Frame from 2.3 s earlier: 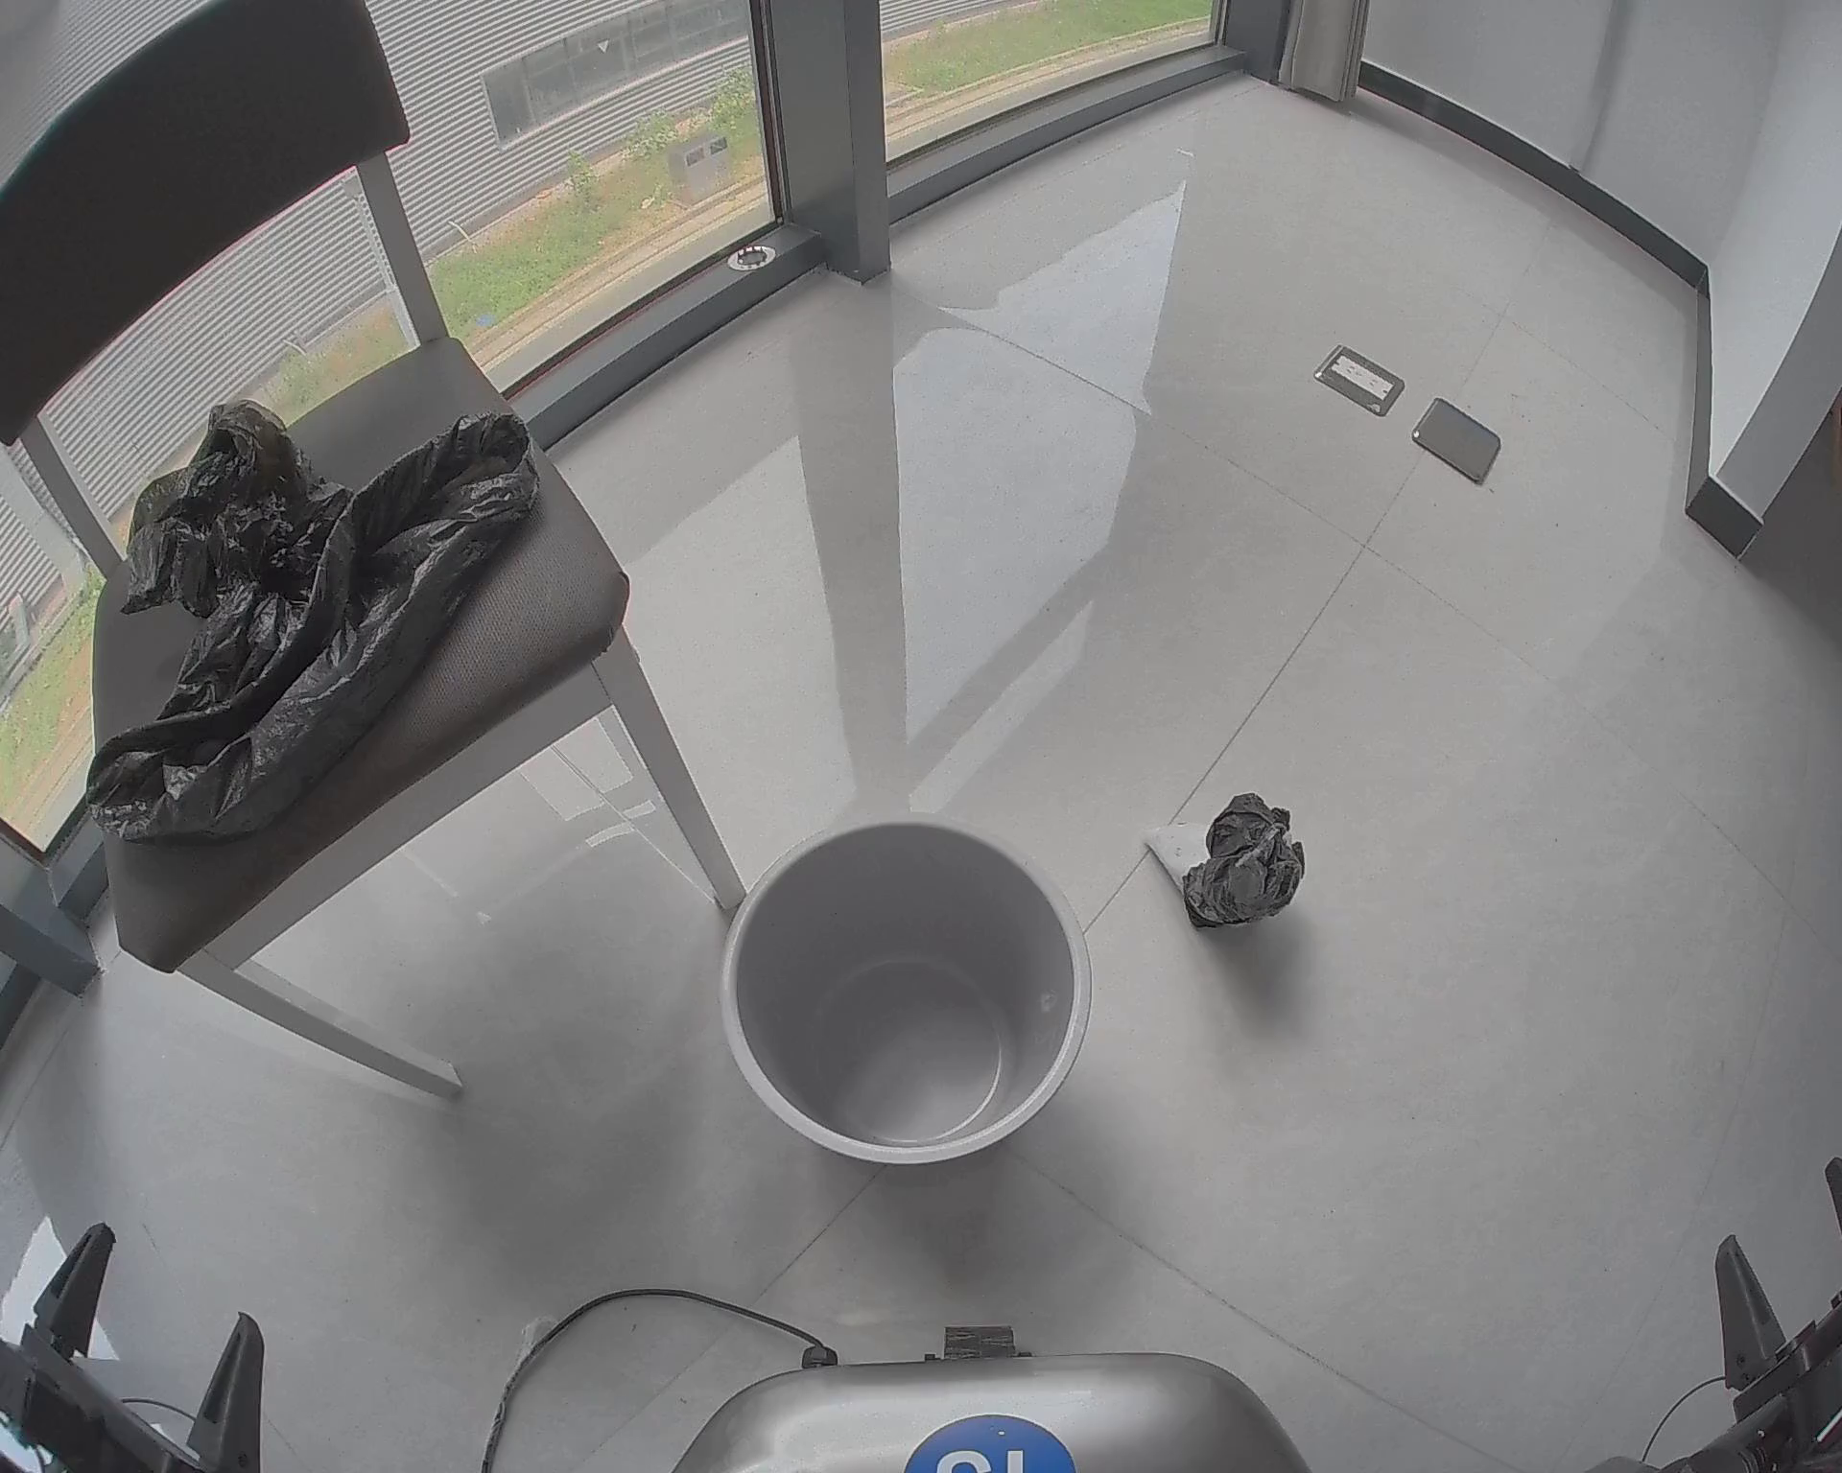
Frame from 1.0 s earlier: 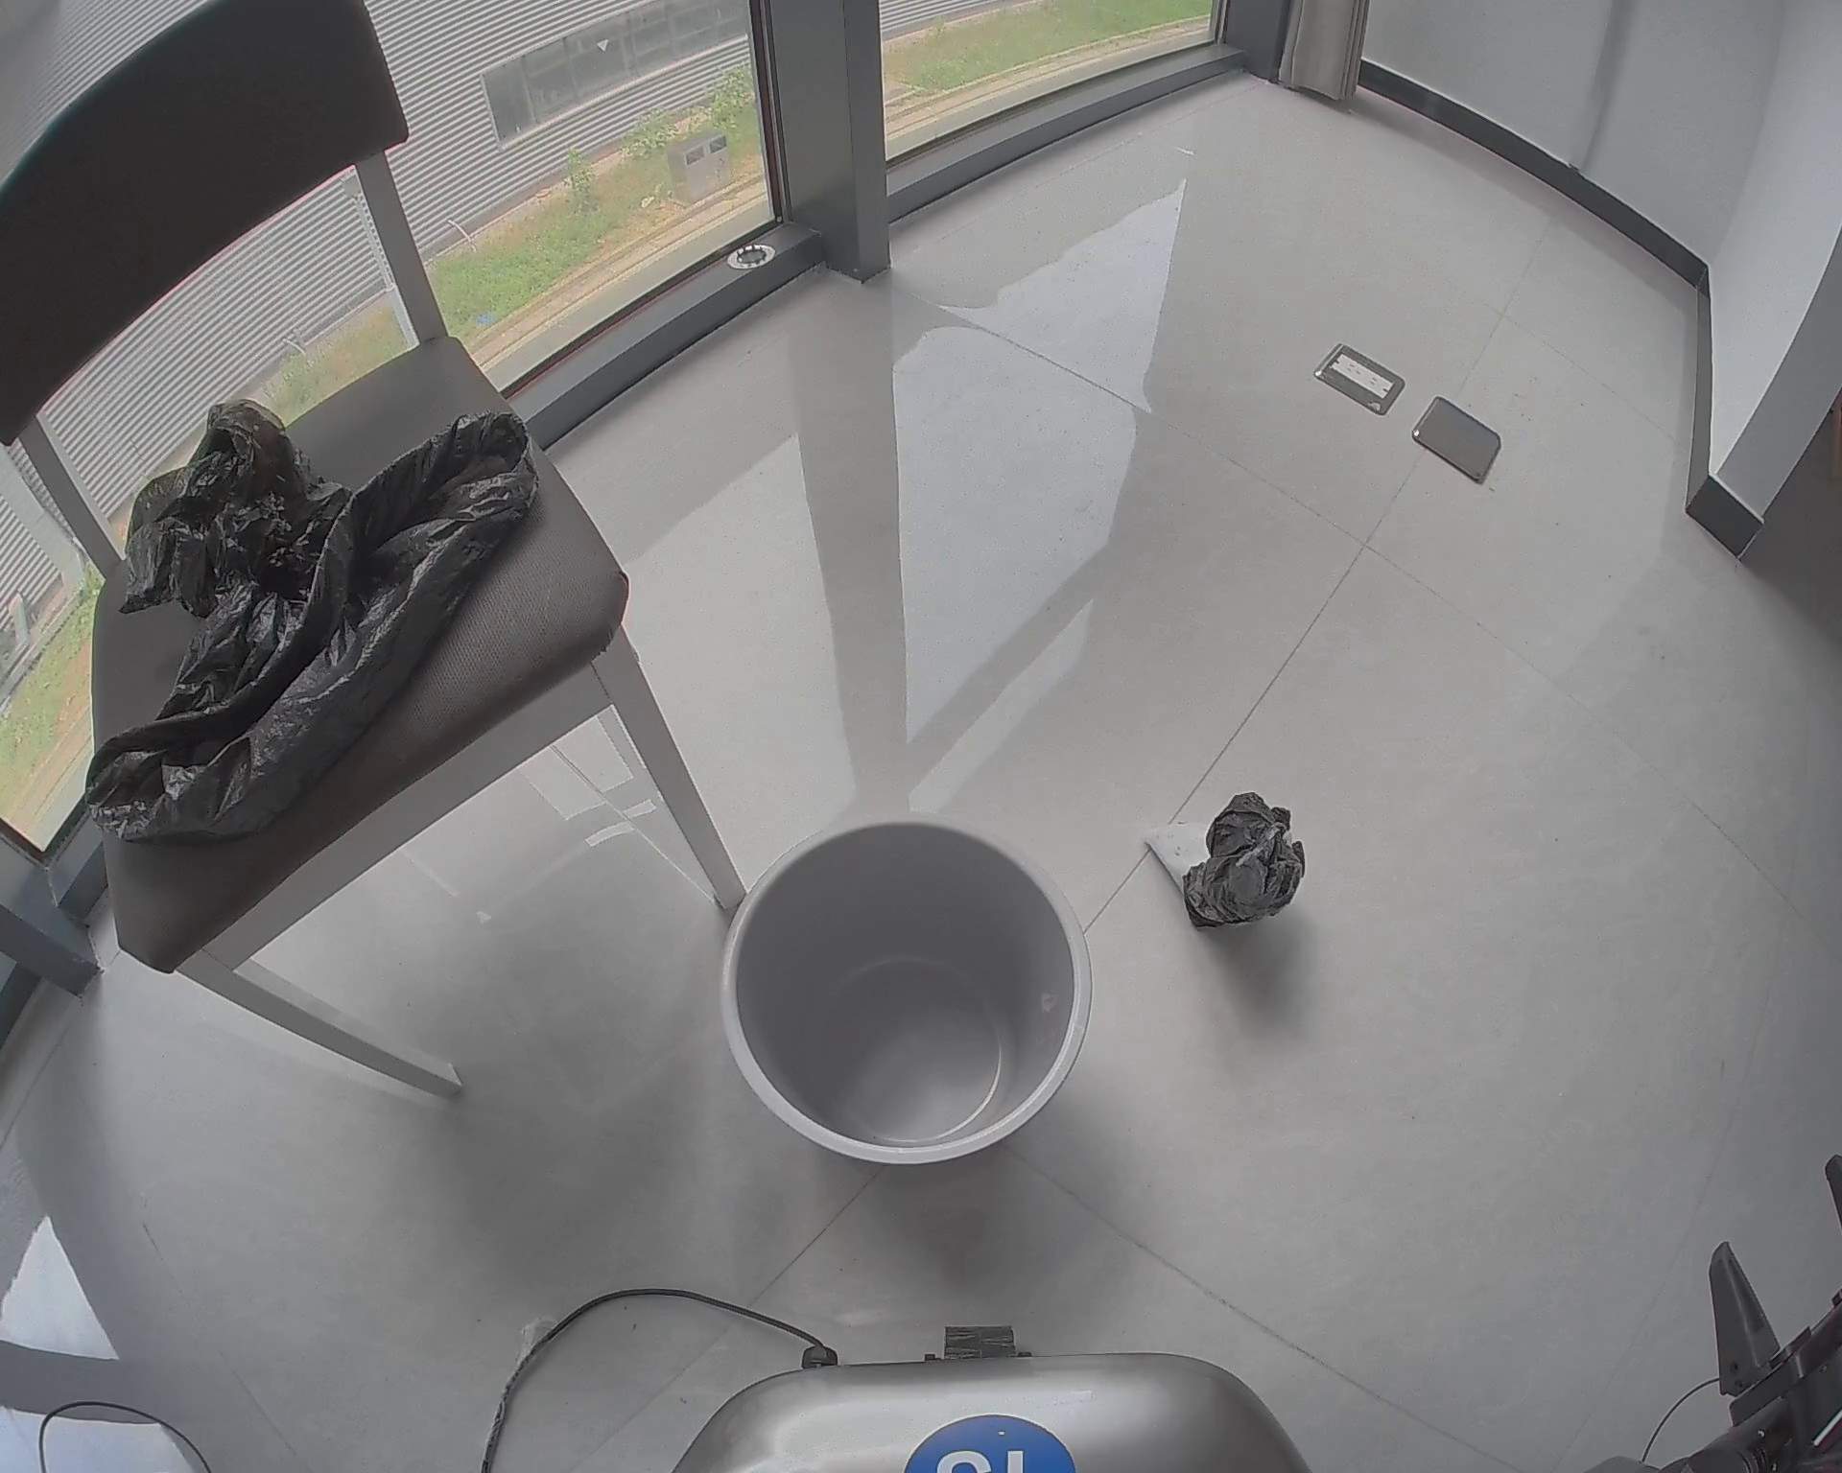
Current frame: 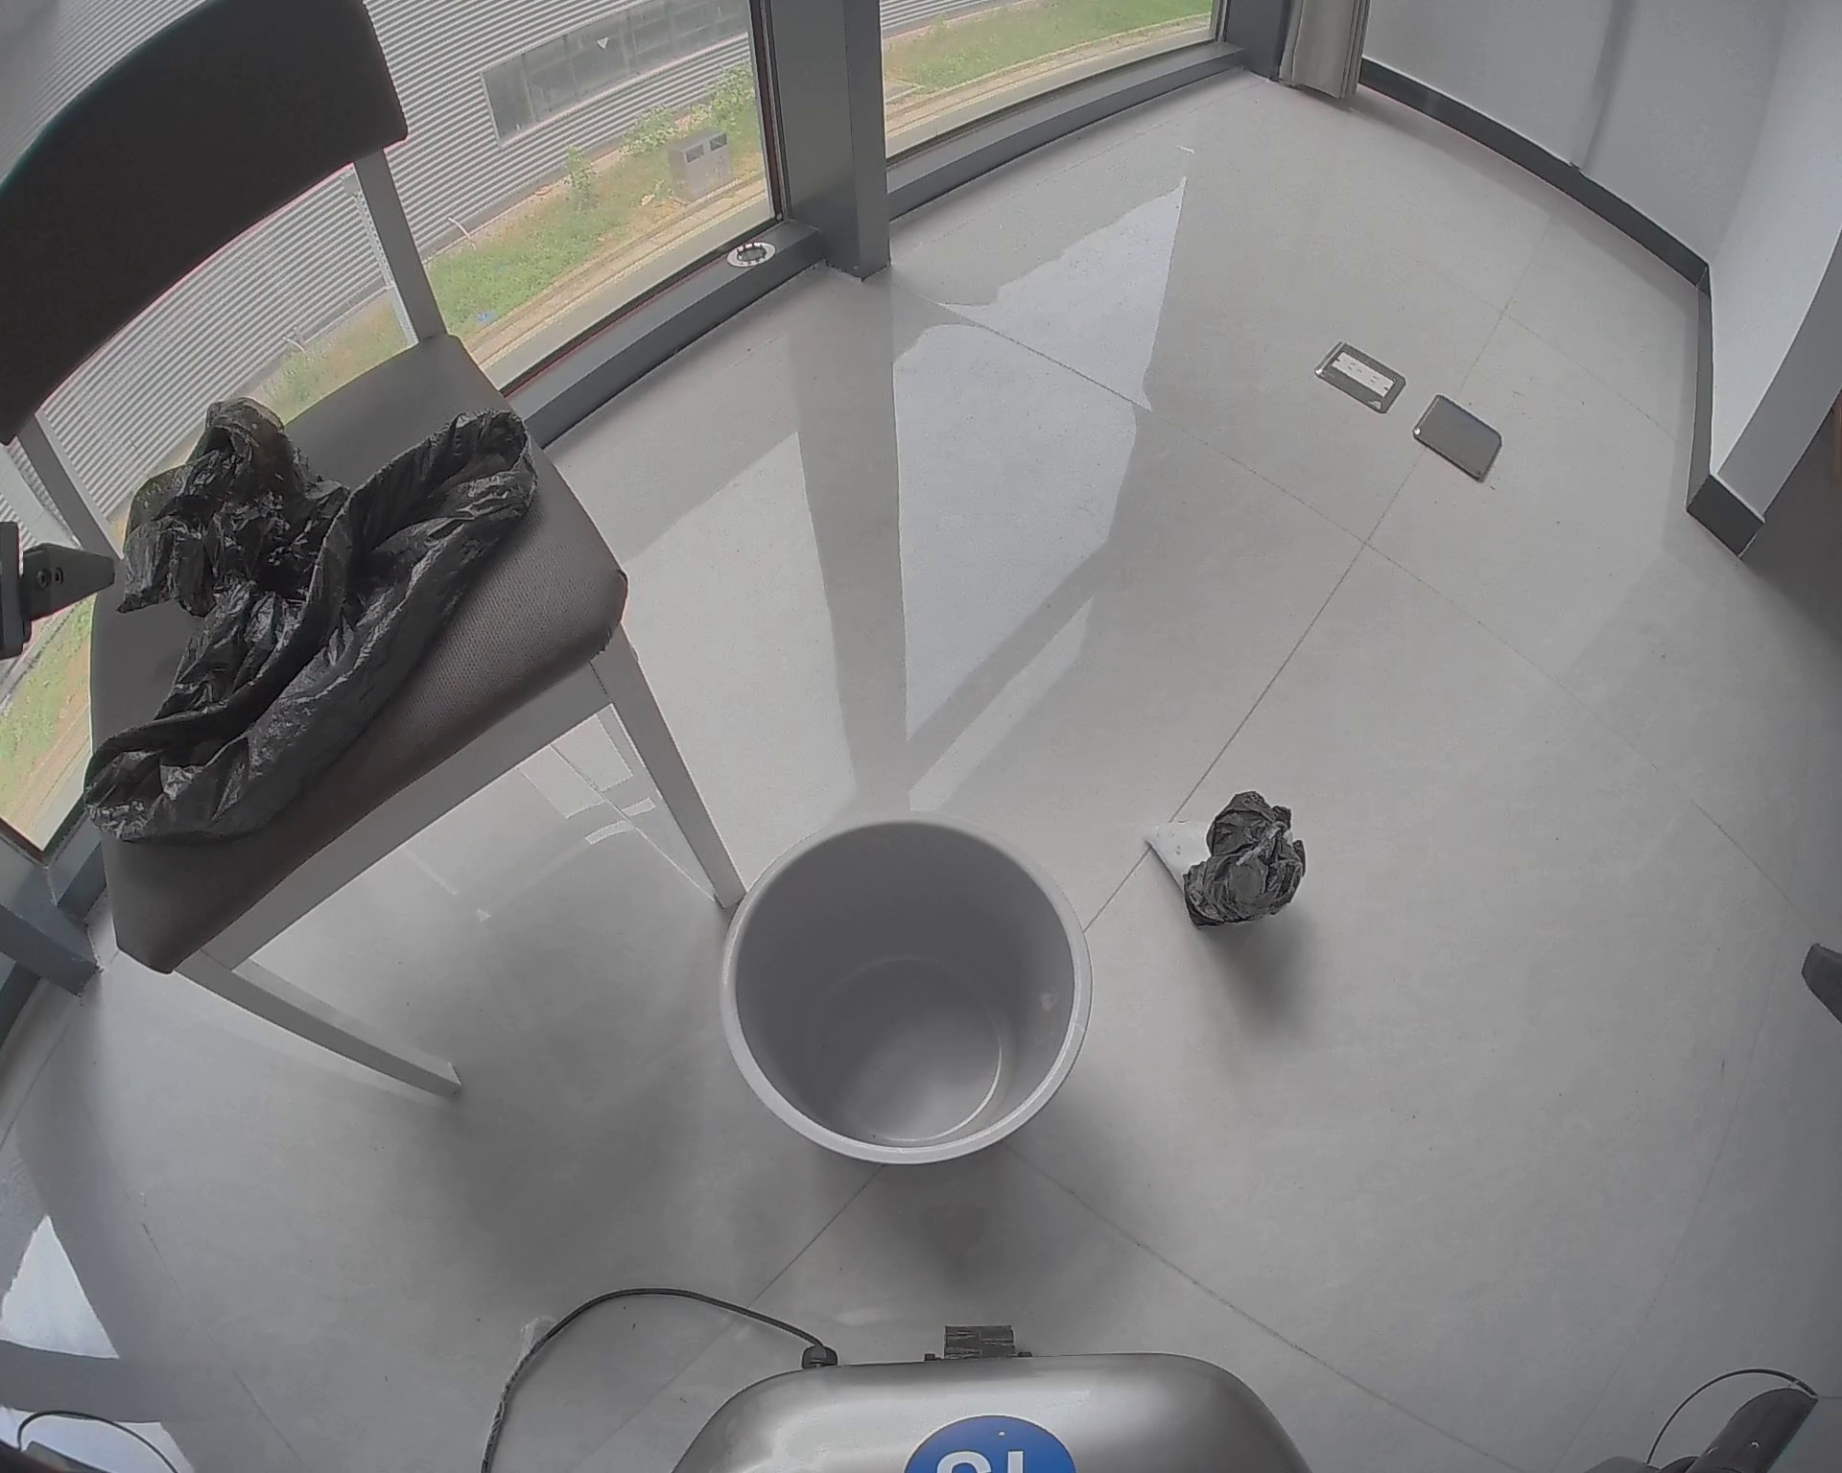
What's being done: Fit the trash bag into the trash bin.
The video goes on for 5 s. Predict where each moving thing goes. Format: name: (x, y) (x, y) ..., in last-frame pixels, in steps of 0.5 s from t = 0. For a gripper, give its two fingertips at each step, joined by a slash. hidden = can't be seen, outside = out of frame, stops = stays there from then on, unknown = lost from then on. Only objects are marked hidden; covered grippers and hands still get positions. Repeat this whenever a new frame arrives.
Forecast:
robot's left gripper: outside/(105, 575) (43, 552)/(146, 519) (81, 584)/(179, 562) (56, 680)/(148, 664) (43, 727)/(134, 716) (42, 741)/(132, 730) (52, 717)/(147, 719) (59, 744)/(154, 741) (55, 752)/(149, 743) (52, 745)/(149, 714) (33, 730)/(134, 702)
robot's right gripper: (1818, 945)/outside (1780, 923)/(1836, 880) (1764, 986)/(1826, 933) (1748, 989)/(1814, 935) (1719, 1000)/(1793, 944) (1710, 1010)/(1787, 954) (1713, 1020)/(1790, 963) (1710, 1038)/(1788, 978) (1711, 1043)/(1789, 982) (1704, 1061)/(1784, 998) (1700, 1095)/(1785, 1030)

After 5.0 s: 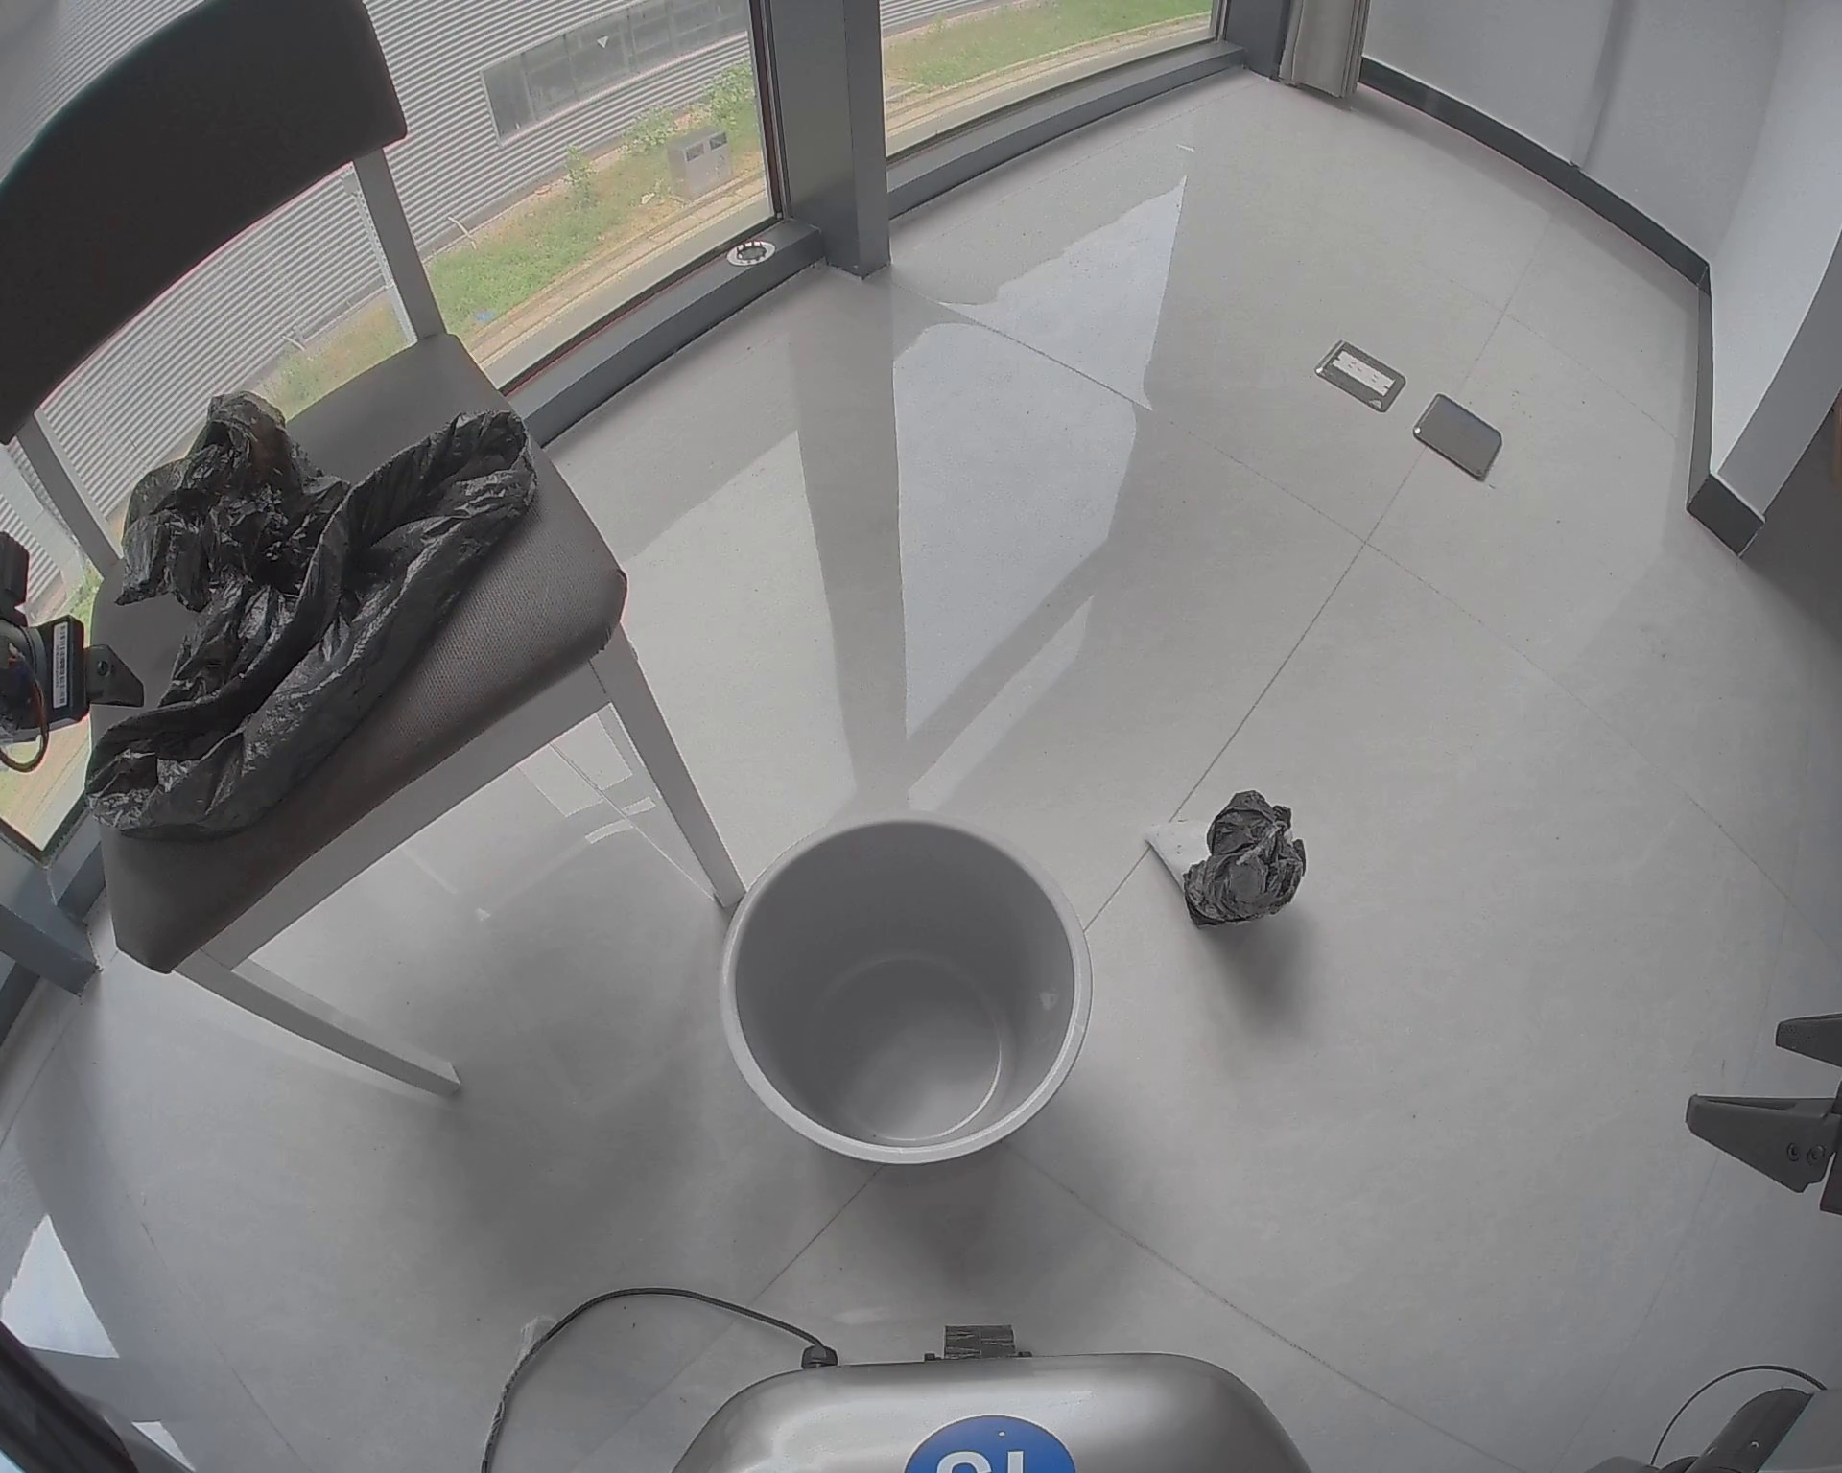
black trash bag: (302, 607) (302, 607) (300, 617) (299, 619) (299, 619) (298, 624) (297, 632) (309, 603) (340, 574) (428, 578) (516, 583)
robot's left gripper: (33, 730)/(134, 702) (32, 744)/(134, 720) (49, 745)/(149, 711) (44, 771)/(142, 740) (59, 782)/(155, 766) (82, 846)/(176, 825) (141, 856)/(151, 853) (115, 750)/(122, 747) (148, 599)/(154, 596) (240, 467)/(247, 462) (313, 273)/(319, 262)
robot's right gripper: (1700, 1095)/(1785, 1030) (1693, 1119)/(1783, 1051) (1684, 1144)/(1780, 1077) (1672, 1172)/(1770, 1102) (1665, 1186)/(1765, 1115) (1664, 1188)/(1764, 1117) (1666, 1183)/(1765, 1112) (1670, 1173)/(1768, 1104) (1694, 1145)/(1787, 1077) (1696, 1149)/(1782, 1065) (1632, 1095)/(1712, 1007)

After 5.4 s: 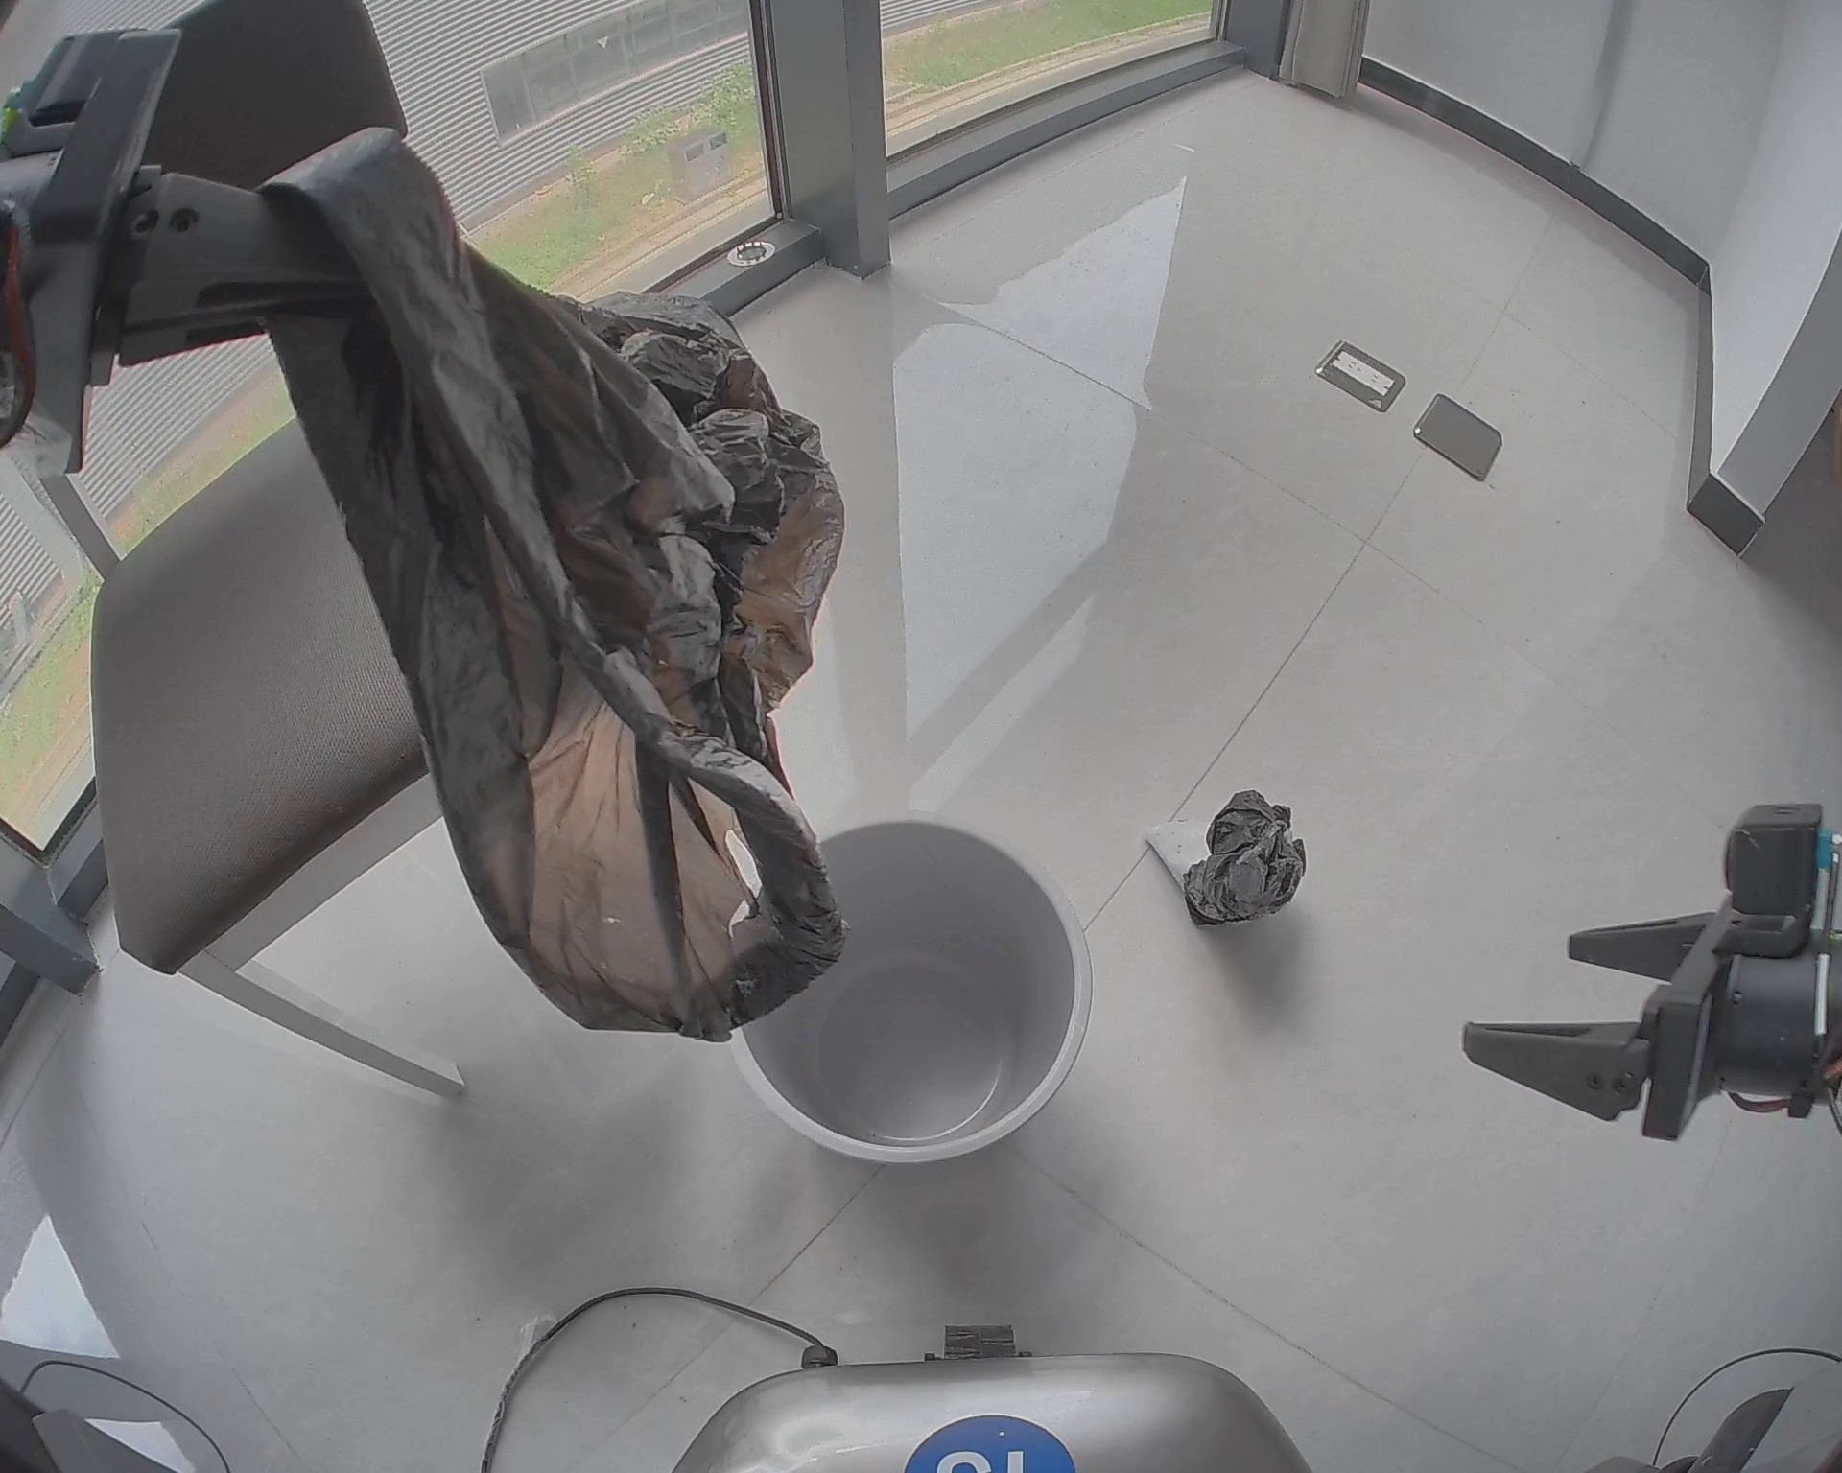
black trash bag: (587, 587) (675, 684) (745, 710) (721, 510) (708, 463) (679, 408) (656, 417) (655, 391) (655, 391) (693, 495) (750, 739)
robot's left gripper: (392, 277)/(400, 264) (637, 420)/(650, 410) (607, 394)/(619, 386) (572, 278)/(582, 270) (532, 65)/(541, 51) (479, 26)/(488, 10) (471, 5)/outside outside outside (510, 132)/(520, 117) (521, 733)/(533, 731)
robot's right gripper: (1473, 1032)/(1573, 949) (1228, 922)/(1355, 851) (1046, 997)/(1187, 907) (987, 988)/(1134, 894) (793, 953)/(959, 853) (777, 872)/(948, 787) (758, 810)/(935, 732) (718, 748)/(894, 681) (789, 734)/(798, 730) (892, 857)/(900, 852) (1133, 1137)/(1139, 1129)

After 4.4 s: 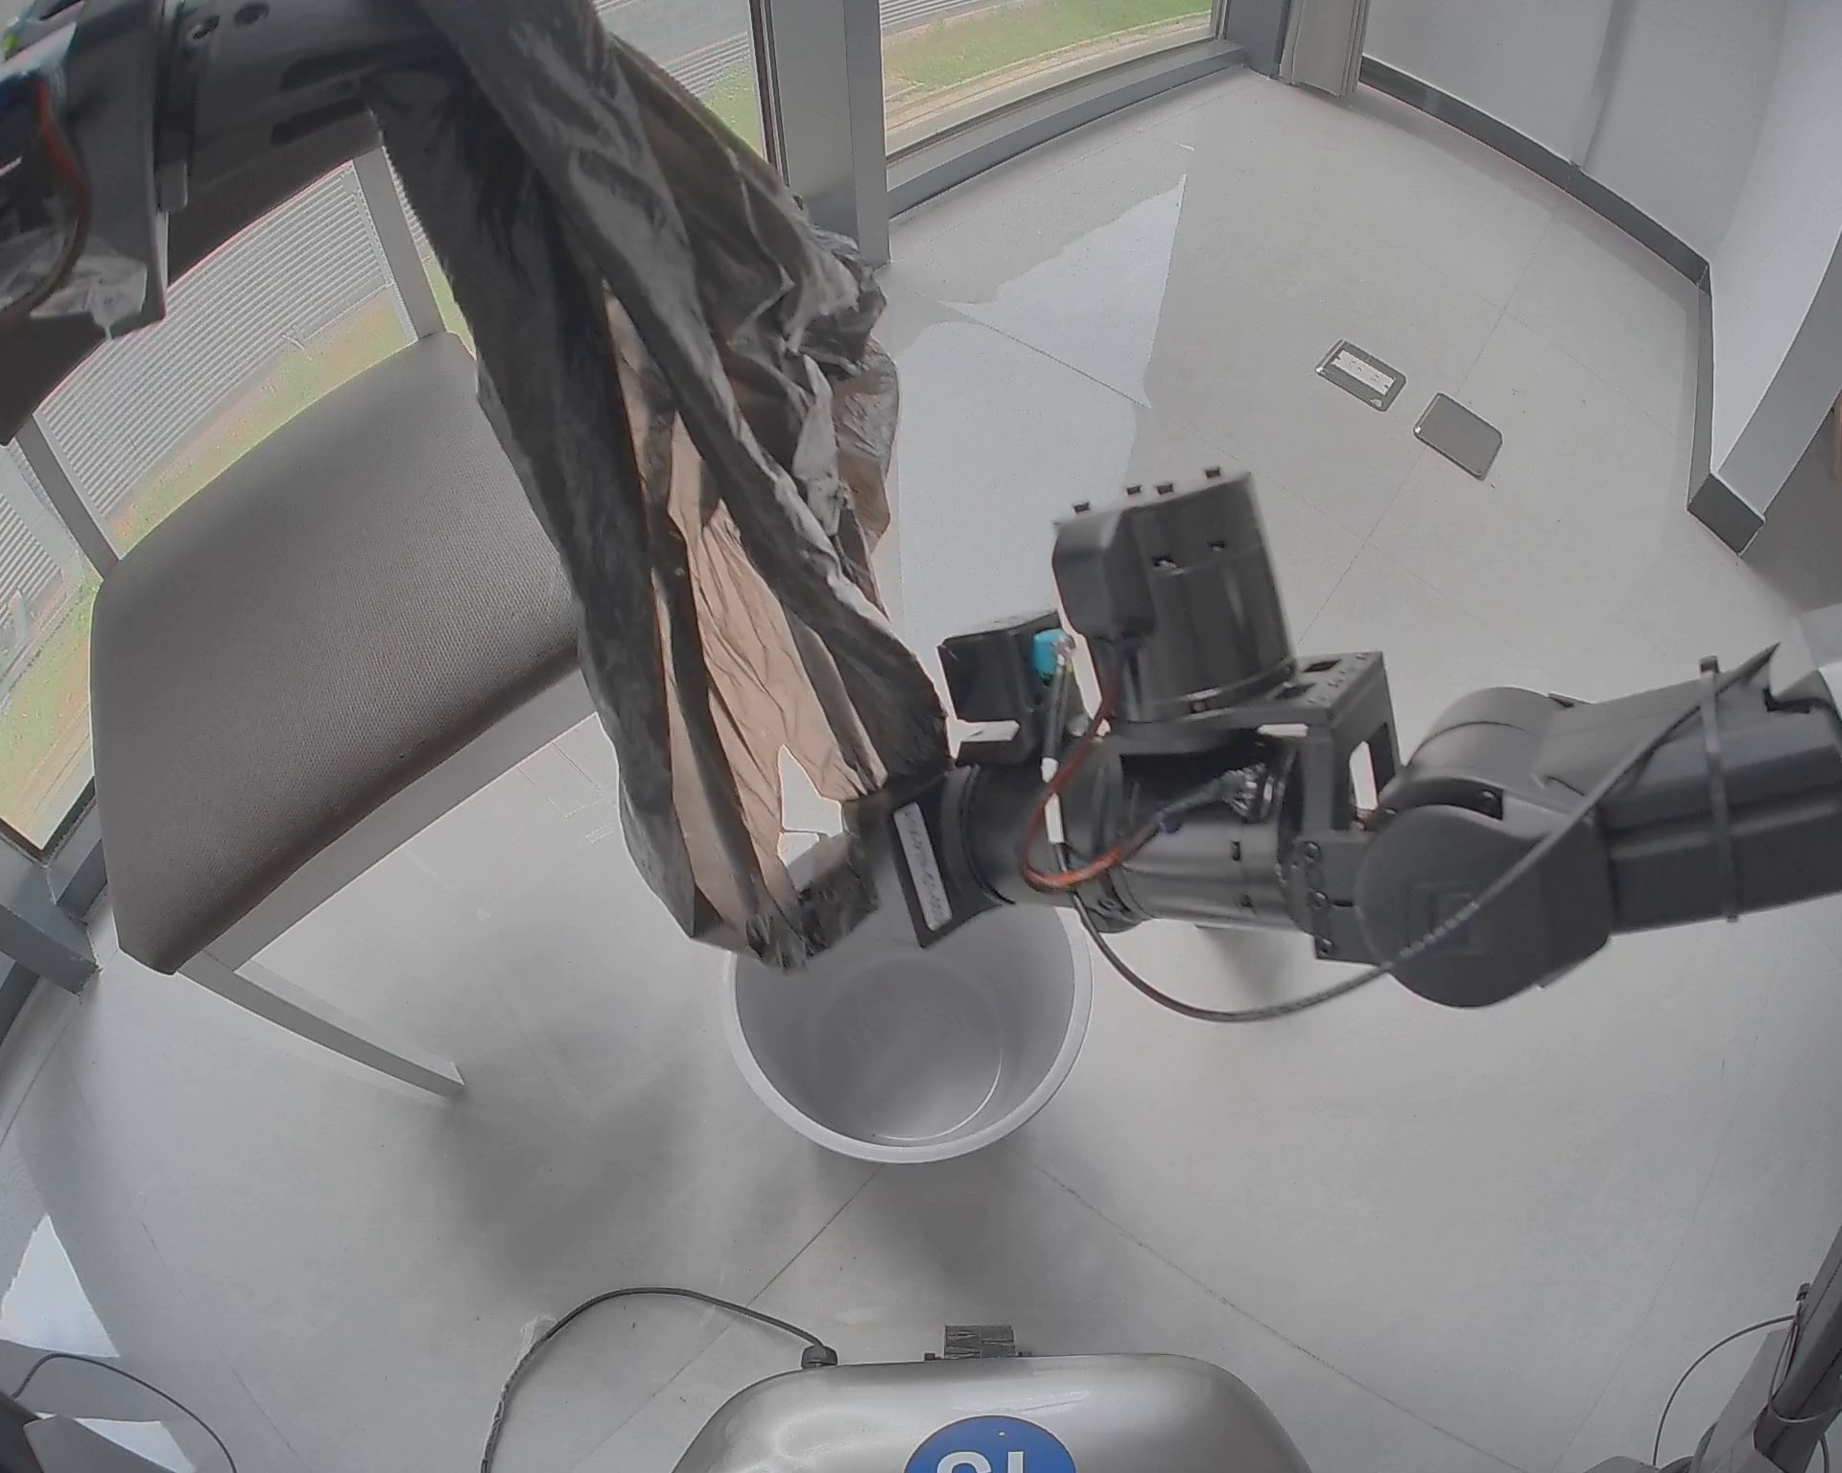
black trash bag: (682, 446) (739, 690) (795, 935) (836, 1091) (859, 1093) (874, 1063) (882, 1039) (912, 1024) (908, 997) (897, 974) (871, 968)
robot's left gripper: (509, 27)/(518, 11) (503, 669)/(515, 666) (569, 910)/(583, 911) (627, 973)/(640, 975) (682, 948)/(695, 948) (711, 919)/(722, 919) (742, 878)/(752, 877) (754, 874)/(763, 873) (720, 864)/(729, 863) (684, 856)/(693, 855) (669, 836)/(679, 834)
robot's right gripper: (848, 811)/(856, 807) (1108, 1073)/(1115, 1066) (1102, 1179)/(1108, 1172) (1015, 1157)/(1021, 1151) (1020, 1164)/(1026, 1159) (1013, 1105)/(1019, 1101) (1025, 1068)/(1031, 1065) (1067, 1030)/(1072, 1027) (1096, 1002)/(1101, 1000) (1066, 1009)/(1134, 981) (1042, 1008)/(1147, 957)

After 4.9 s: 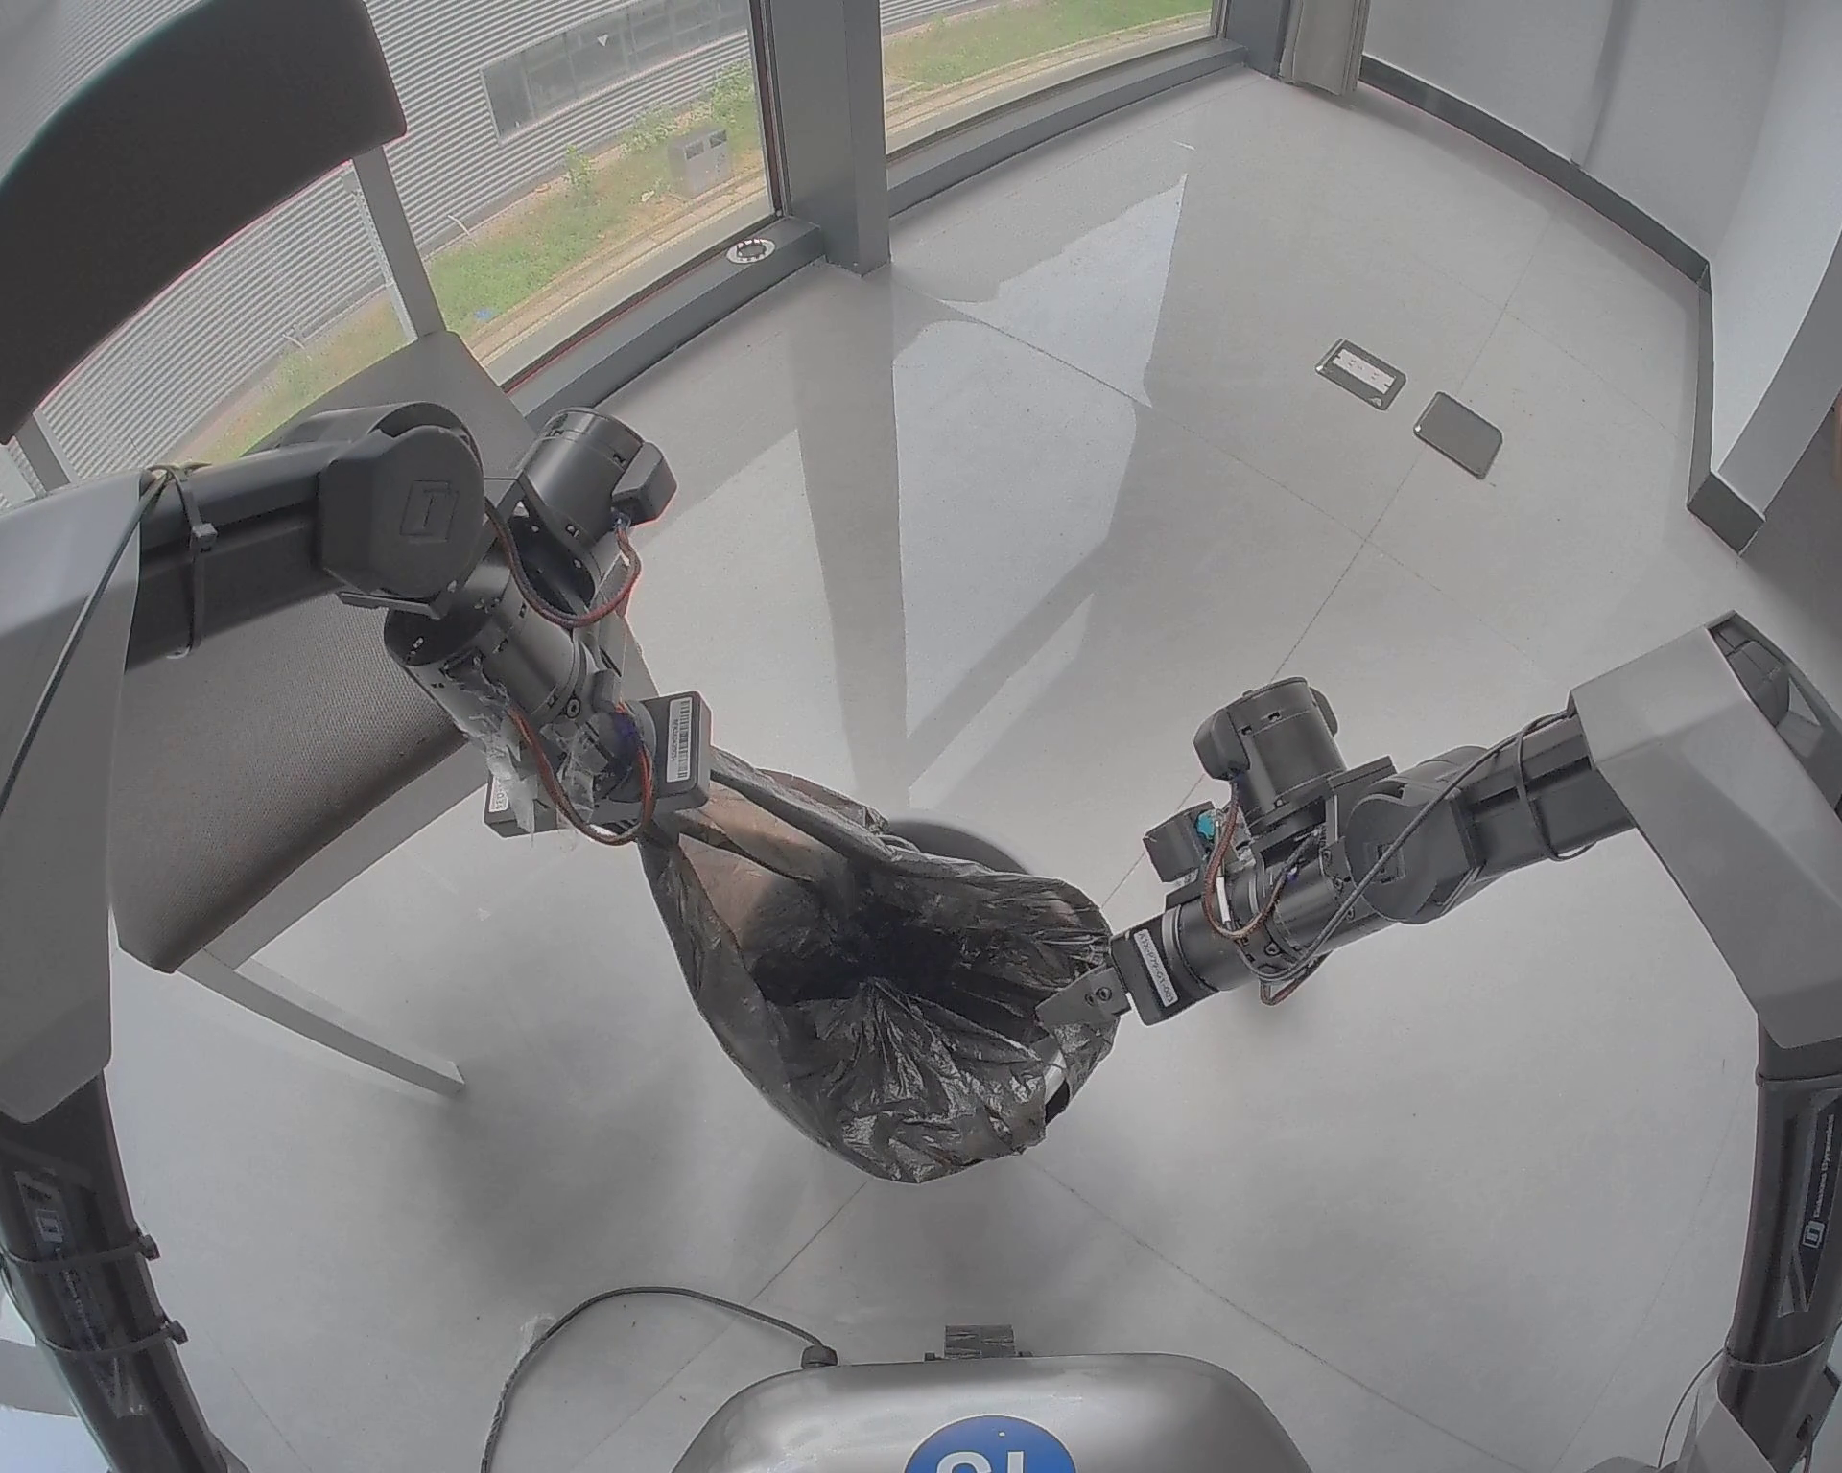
black trash bag: (872, 967) (866, 975) (866, 993) (895, 1007) (895, 1007) (895, 1007) (896, 1007) (901, 1001) (914, 972) (927, 944) (915, 987)
robot's left gripper: (668, 839)/(677, 838) (640, 856)/(648, 855) (615, 883)/(657, 883) (567, 865)/(728, 867) (613, 810)/(795, 808) (626, 789)/(814, 788) (636, 780)/(825, 777) (641, 771)/(831, 768) stops
robot's right gripper: (1045, 1012)/(1150, 963) (1047, 990)/(1153, 934) (1050, 973)/(1156, 917) (1049, 947)/(1147, 869) (993, 954)/(1054, 821) (970, 978)/(1022, 845) (977, 974)/(1028, 844) (1006, 903)/(1008, 897) (1020, 813)/(1023, 807) (1047, 726)/(1051, 719) (1025, 791)/(1093, 678)

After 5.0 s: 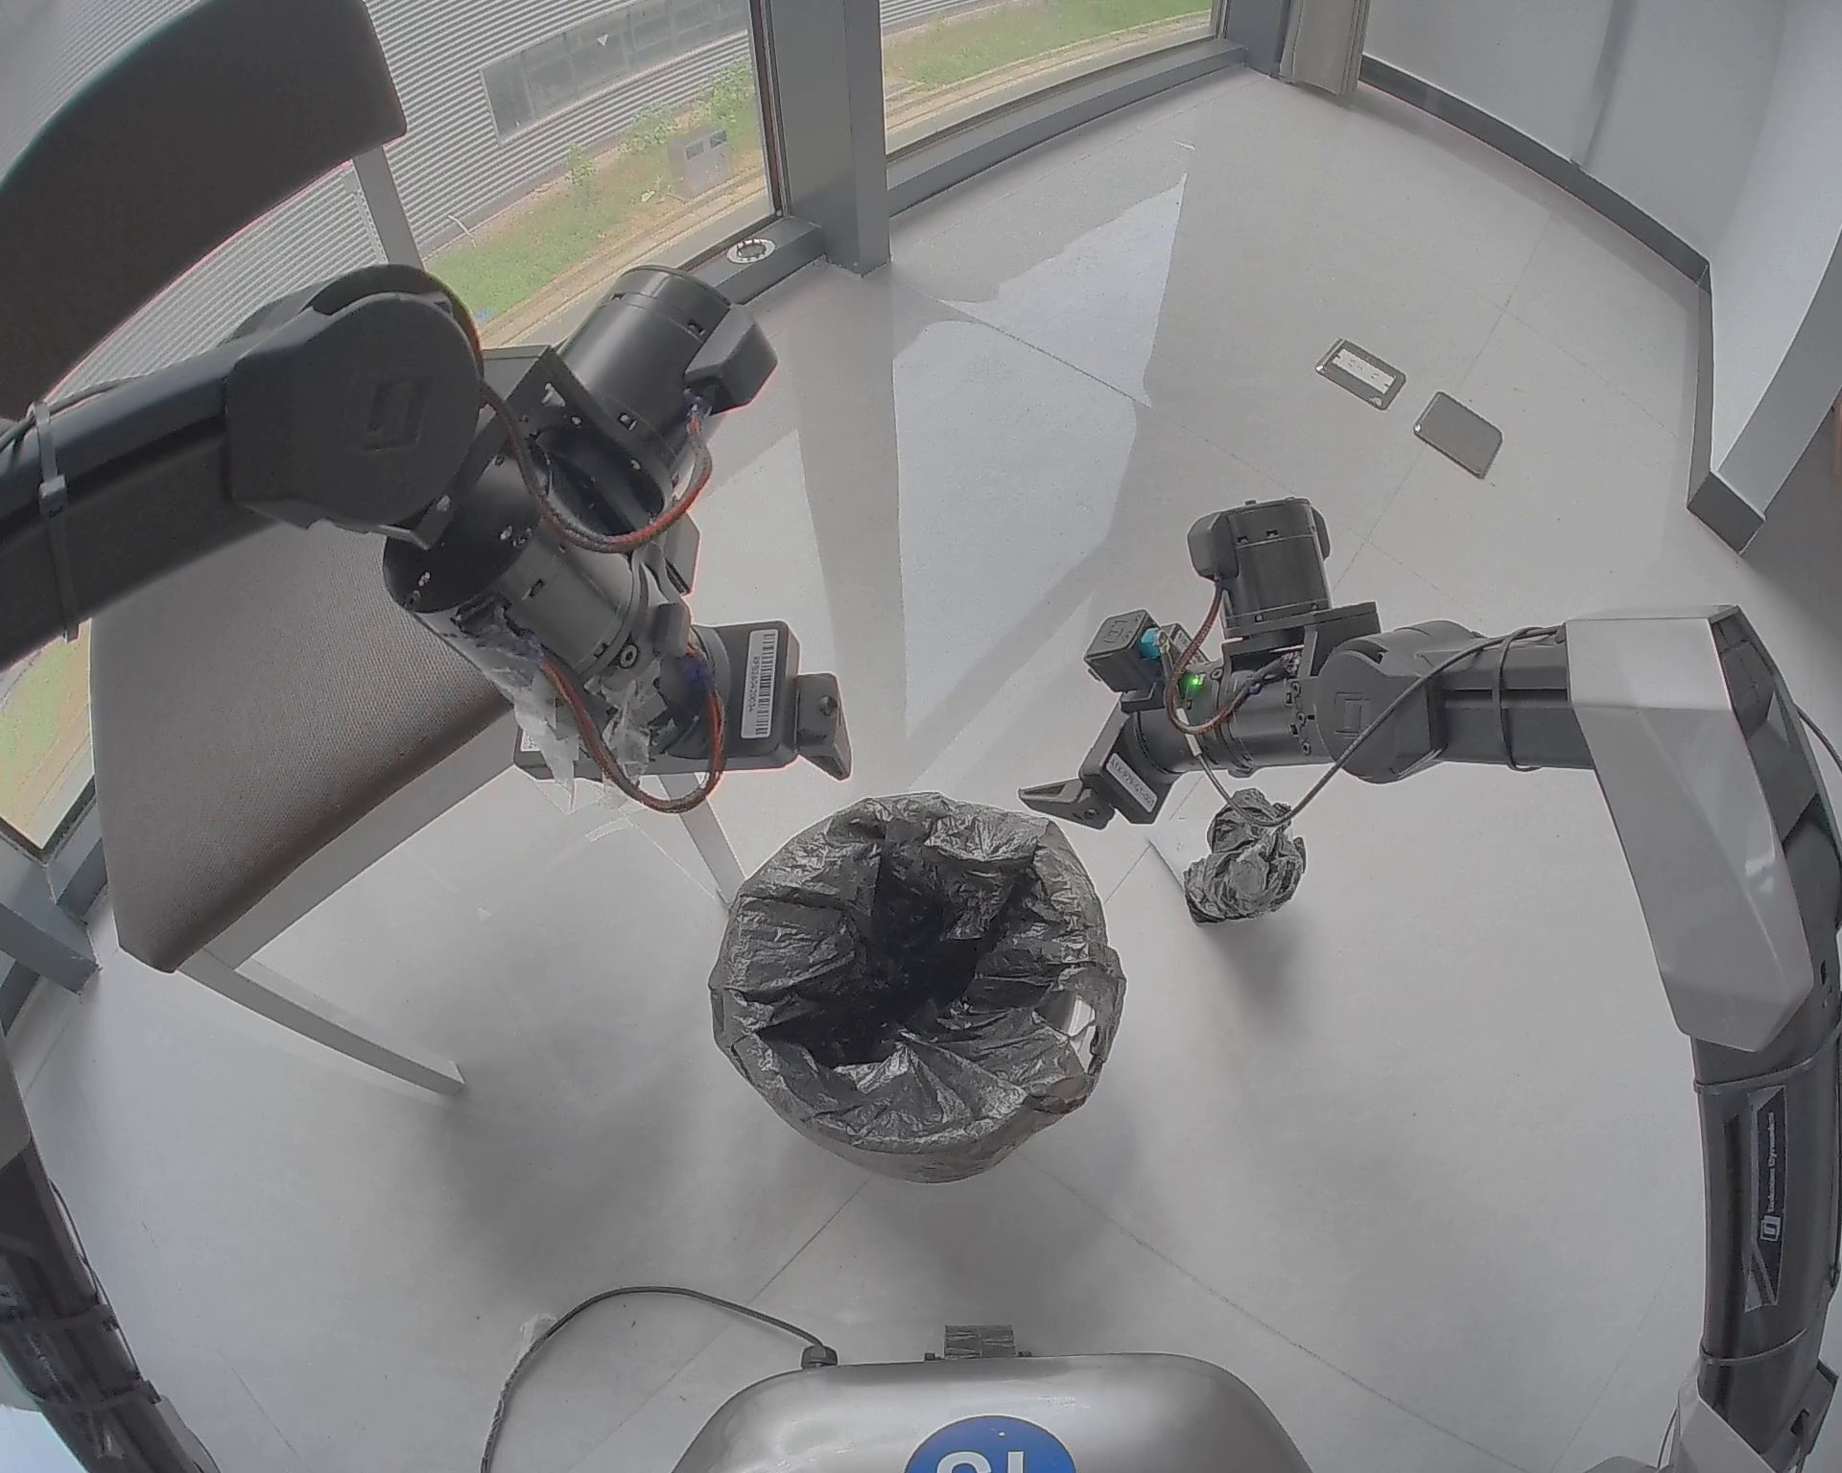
black bag roll with white label: (1232, 860) (1232, 860) (1232, 860) (1232, 860) (1232, 860) (1232, 860) (1229, 865) (1226, 861) (1269, 816) (1346, 807) (1333, 823)
robot's left gripper: (641, 778)/(840, 771) (662, 773)/(864, 776) (697, 788)/(899, 804) (701, 773)/(904, 791) (777, 723)/(966, 742) (733, 710)/(922, 732) (714, 674)/(907, 690) (698, 664)/(892, 678) (636, 734)/(826, 755) (501, 848)/(676, 893) (440, 843)/(614, 904)
robot's right gripper: (1025, 791)/(1093, 678) (1095, 869)/(1175, 778) (1161, 877)/(1253, 814) (1290, 855)/(1364, 782) (1271, 858)/(1343, 791) (1242, 856)/(1312, 792) (1218, 897)/(1286, 837) (1246, 869)/(1250, 865) (1295, 824)/(1299, 820) (1405, 828)/(1409, 823) (1354, 861)/(1358, 853)

